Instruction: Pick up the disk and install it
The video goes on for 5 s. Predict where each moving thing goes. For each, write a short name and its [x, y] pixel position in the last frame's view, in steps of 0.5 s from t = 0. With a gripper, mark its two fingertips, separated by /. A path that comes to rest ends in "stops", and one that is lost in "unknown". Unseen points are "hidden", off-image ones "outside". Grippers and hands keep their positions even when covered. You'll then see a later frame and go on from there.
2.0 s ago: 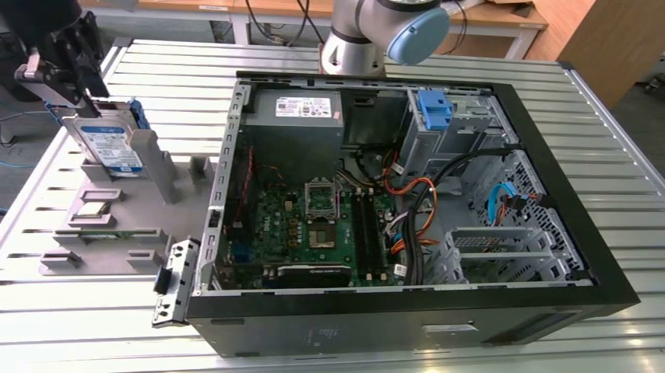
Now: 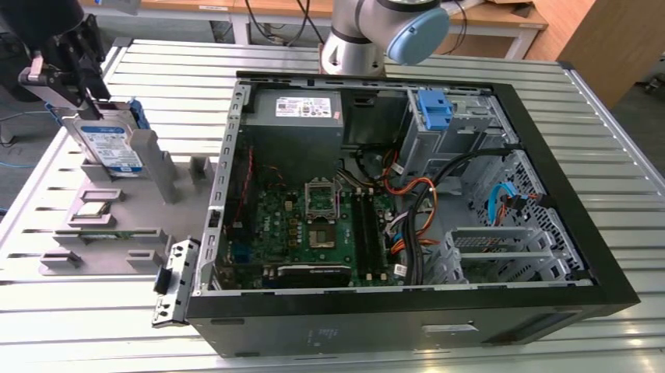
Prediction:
gripper: [104, 108]/[94, 127] [104, 107]/[94, 127] [104, 107]/[95, 126] [105, 106]/[95, 125] [106, 109]/[97, 128] [108, 113]/[100, 132] [110, 115]/[101, 134] stops

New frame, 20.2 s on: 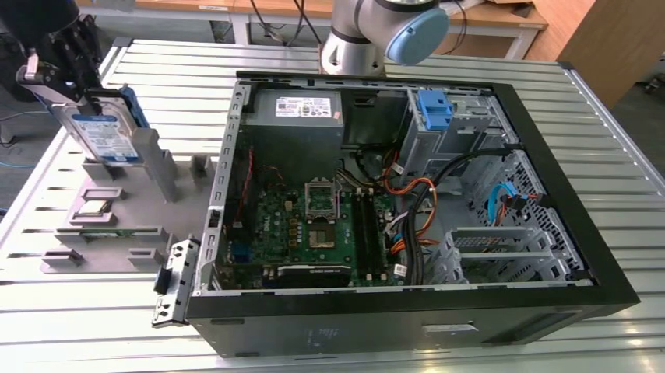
hard disk in blue caddy: [101, 130] [99, 126] [98, 123] [98, 123] [96, 122] [96, 121] [96, 121] [94, 118] [93, 116] [91, 113] [89, 109]
gripper: [100, 109]/[94, 122] [98, 105]/[91, 118] [96, 102]/[89, 115] [96, 102]/[89, 115] [94, 99]/[88, 112] [94, 99]/[87, 112] [94, 99]/[87, 112] [94, 99]/[87, 112] [94, 98]/[87, 111] [91, 93]/[84, 106] [86, 85]/[79, 98]

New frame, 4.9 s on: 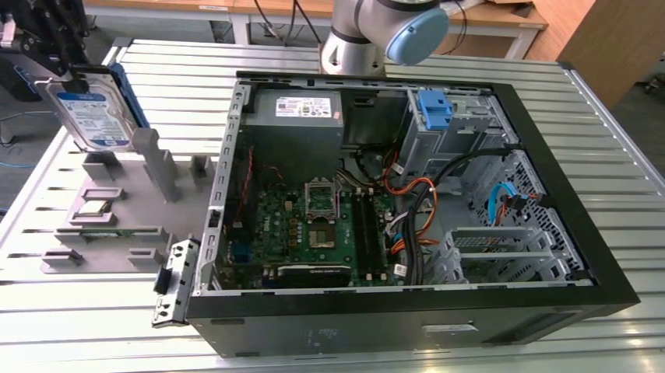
hard disk in blue caddy: [90, 111] [85, 103] [81, 93] [76, 83] [72, 74] [66, 64] [61, 55] [56, 45] [50, 34] [47, 28] [44, 22]
gripper: [87, 87]/[80, 100] [82, 78]/[74, 91] [75, 67]/[67, 80] [69, 56]/[60, 69] [62, 44]/[52, 57] [56, 34]/[46, 47] [49, 23]/[39, 36] [42, 11]/[31, 24] outside/[22, 10] outside outside

